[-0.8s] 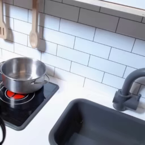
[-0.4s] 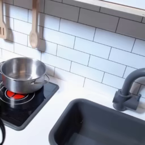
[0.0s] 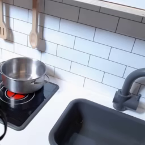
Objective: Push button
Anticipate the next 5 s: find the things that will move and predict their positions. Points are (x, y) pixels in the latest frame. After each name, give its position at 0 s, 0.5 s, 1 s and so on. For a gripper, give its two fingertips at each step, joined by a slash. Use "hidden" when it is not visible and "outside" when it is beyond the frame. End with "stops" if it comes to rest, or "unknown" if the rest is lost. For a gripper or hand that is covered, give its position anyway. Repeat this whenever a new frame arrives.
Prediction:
gripper: outside outside outside/(11, 140) (13, 126)/(15, 126) (18, 96)/(18, 96) (17, 69)/(17, 69) (6, 57)/(6, 57) (2, 41)/(2, 41) (9, 23)/(9, 23) (5, 6)/(5, 6) outside

